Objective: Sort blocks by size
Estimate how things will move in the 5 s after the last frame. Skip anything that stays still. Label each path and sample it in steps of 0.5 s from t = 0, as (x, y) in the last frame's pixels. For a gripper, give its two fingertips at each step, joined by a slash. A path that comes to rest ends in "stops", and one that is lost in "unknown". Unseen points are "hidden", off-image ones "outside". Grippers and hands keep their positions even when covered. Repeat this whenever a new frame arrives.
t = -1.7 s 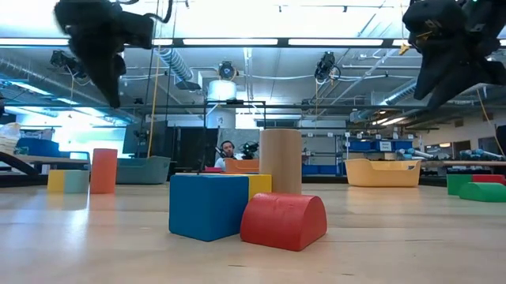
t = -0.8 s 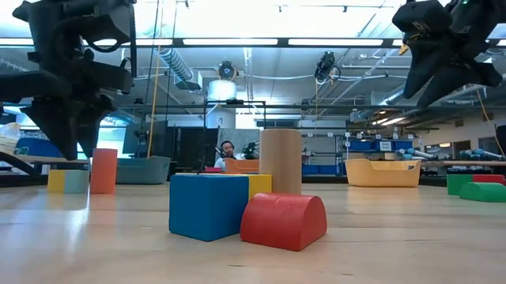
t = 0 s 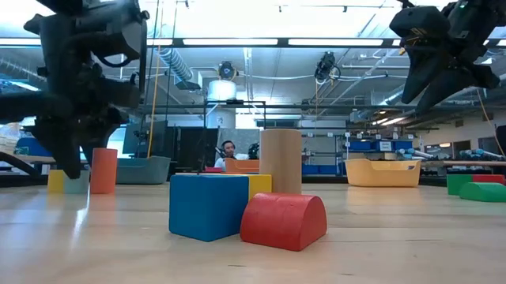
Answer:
short pale teal cylinder: (77, 181) (78, 181) (79, 181) (80, 178) (98, 158) (129, 126) (155, 111) (142, 135) hidden hidden hidden
robot's left gripper: (97, 173)/(73, 179) (92, 184)/(67, 192) (91, 185)/(75, 190) (90, 185)/(75, 190) (94, 164)/(80, 167) (120, 123)/(111, 124) (157, 118)/(155, 119) (139, 144)/(147, 145) (131, 148)/(142, 150) (141, 138)/(152, 139) (162, 119)/(172, 116)
robot's right gripper: (405, 105)/(418, 113) (405, 105)/(418, 113) (405, 105)/(418, 113) (405, 105)/(418, 113) (405, 105)/(417, 113) (405, 105)/(417, 113) (403, 103)/(416, 112) (395, 99)/(408, 109) (389, 99)/(403, 109) stops

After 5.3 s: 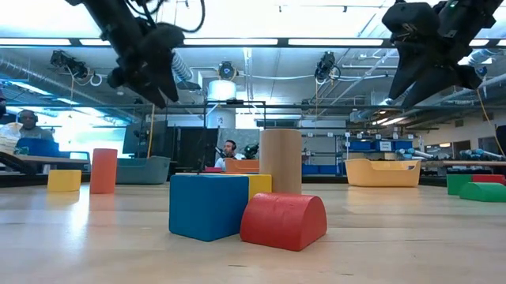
small blue block: hidden hidden hidden hidden hidden hidden hidden hidden (266, 104) (302, 104) (357, 126)
robot's left gripper: (165, 107)/(176, 101) (148, 87)/(158, 74) (100, 101)/(99, 90) (110, 83)/(107, 63) (111, 75)/(104, 53) (89, 84)/(79, 61) (66, 128)/(51, 104) (98, 144)/(82, 131) (124, 139)/(110, 132) (146, 142)/(136, 136) (168, 138)/(164, 133)
robot's right gripper: (392, 100)/(403, 109) (390, 90)/(397, 100) (364, 44)/(360, 67) (313, 74)/(304, 89) (257, 92)/(260, 102) (253, 156)/(254, 158) (255, 177)/(255, 177) (254, 183)/(255, 183) (263, 137)/(267, 140) (293, 84)/(298, 87) (357, 131)/(366, 131)

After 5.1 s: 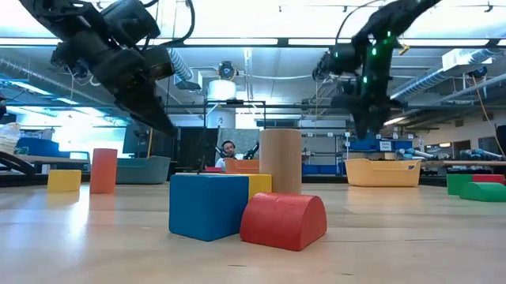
tall natural wood cylinder: (281, 173) (281, 173) (281, 173) (281, 173) (281, 173) (281, 173) (290, 165) (335, 125) (312, 68) (263, 92) hidden
red half-round block: (284, 222) (284, 222) (284, 222) (284, 222) (284, 222) (270, 219) (259, 217) stops
long yellow block: (234, 197) (234, 197) (234, 197) (234, 197) (234, 197) (231, 197) (220, 196) stops
robot's left gripper: (175, 134)/(172, 130) (181, 132)/(180, 128) (180, 131)/(179, 126) (169, 130)/(160, 123) (157, 131)/(144, 124) (154, 130)/(141, 121) (153, 129)/(140, 120) (156, 127)/(143, 118) (170, 123)/(160, 116) (183, 123)/(178, 117) (184, 124)/(180, 118)
robot's right gripper: (361, 141)/(370, 141) (360, 155)/(372, 154) (348, 133)/(361, 134) (333, 86)/(339, 95) (323, 102)/(329, 139) (267, 189)/(285, 204) (268, 199)/(275, 205) (329, 147)/(330, 155) (301, 80)/(305, 89) (255, 101)/(259, 105) (253, 154)/(258, 155)

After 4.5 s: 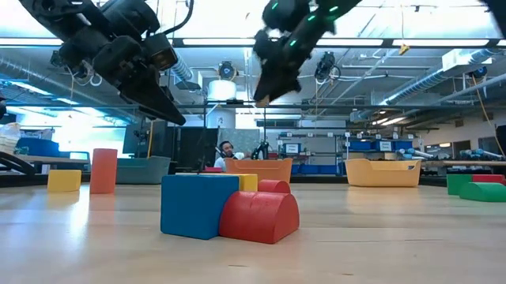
robot's left gripper: (183, 123)/(178, 117) (184, 124)/(180, 118) (184, 122)/(179, 116) (173, 126)/(167, 119) (170, 81)/(172, 76) (127, 75)/(136, 67) (18, 82)/(3, 70) outside outside outside outside
robot's right gripper: (255, 101)/(259, 105) (253, 154)/(258, 155) (262, 137)/(270, 140) (295, 96)/(305, 103) (372, 90)/(384, 100) (409, 105)/(415, 109) (406, 100)/(410, 105) (380, 83)/(387, 92) (378, 84)/(385, 92) (382, 85)/(386, 93) (385, 86)/(388, 93)

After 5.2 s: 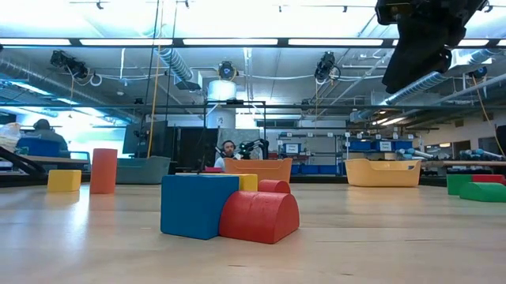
small yellow cube: hidden hidden hidden hidden hidden (154, 98) (229, 63) (271, 44) (263, 52) (271, 56) (311, 86)
robot's left gripper: outside outside outside outside outside (205, 106)/(220, 91) (278, 55)/(281, 38) (275, 55)/(275, 38) (267, 62)/(267, 46) (268, 64)/(267, 42) (272, 69)/(274, 51)
robot's right gripper: (386, 86)/(389, 93) (386, 85)/(389, 93) (383, 86)/(386, 93) (381, 86)/(384, 93) (381, 67)/(383, 76) (365, 68)/(367, 75) (306, 27)/(315, 45) (273, 36)/(285, 48) (252, 50)/(262, 54) (257, 52)/(264, 55) (306, 83)/(315, 85)

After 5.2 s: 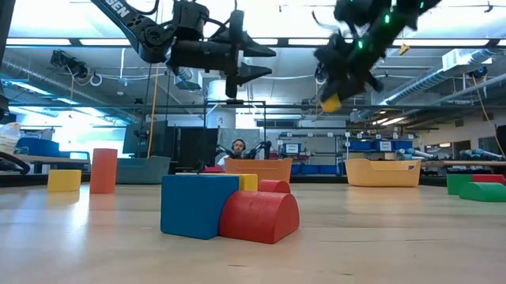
robot's left gripper: (273, 71)/(277, 55) (277, 76)/(285, 61) (257, 83)/(272, 71) (247, 64)/(265, 50) (245, 66)/(261, 54) (244, 55)/(260, 39) (232, 61)/(259, 46) (207, 86)/(248, 70) (203, 97)/(255, 72) (179, 169)/(241, 153) (172, 188)/(234, 179)
robot's right gripper: (322, 103)/(331, 106) (360, 155)/(370, 157) (357, 154)/(369, 155) (366, 139)/(377, 141) (383, 101)/(396, 106) (414, 77)/(427, 85) (458, 64)/(465, 74) outside outside stops

